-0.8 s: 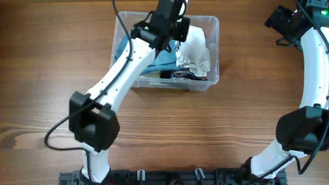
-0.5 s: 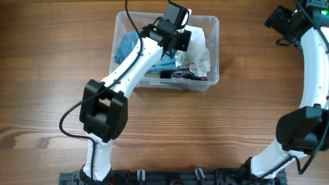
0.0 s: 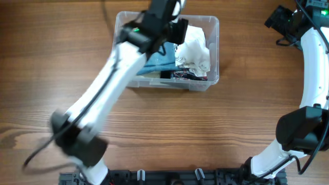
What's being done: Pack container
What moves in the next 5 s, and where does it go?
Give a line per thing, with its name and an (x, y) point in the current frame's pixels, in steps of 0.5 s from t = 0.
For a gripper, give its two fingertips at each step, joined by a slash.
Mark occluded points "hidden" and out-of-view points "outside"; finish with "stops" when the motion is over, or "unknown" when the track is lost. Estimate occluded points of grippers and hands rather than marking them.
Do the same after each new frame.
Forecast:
robot's left gripper: (172, 23)/(187, 27) (138, 56)/(168, 65) (145, 50)/(174, 59) (121, 83)/(147, 93) (99, 97)/(124, 102) (96, 96)/(122, 102) (89, 97)/(116, 99) stops
robot's right gripper: (273, 22)/(297, 38) (273, 22)/(297, 38) (273, 22)/(297, 38) (273, 22)/(297, 38) (272, 23)/(296, 38) (272, 23)/(296, 38) (272, 23)/(296, 38) (272, 23)/(296, 38) (279, 17)/(304, 34) (307, 8)/outside (275, 60)/(301, 73)

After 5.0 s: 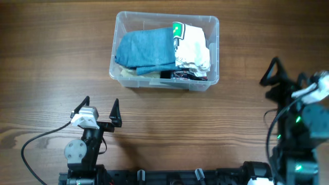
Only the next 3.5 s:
robot's right gripper: (275, 60)/(301, 73) (251, 87)/(275, 93) (245, 90)/(270, 92) (241, 92)/(266, 95) stops

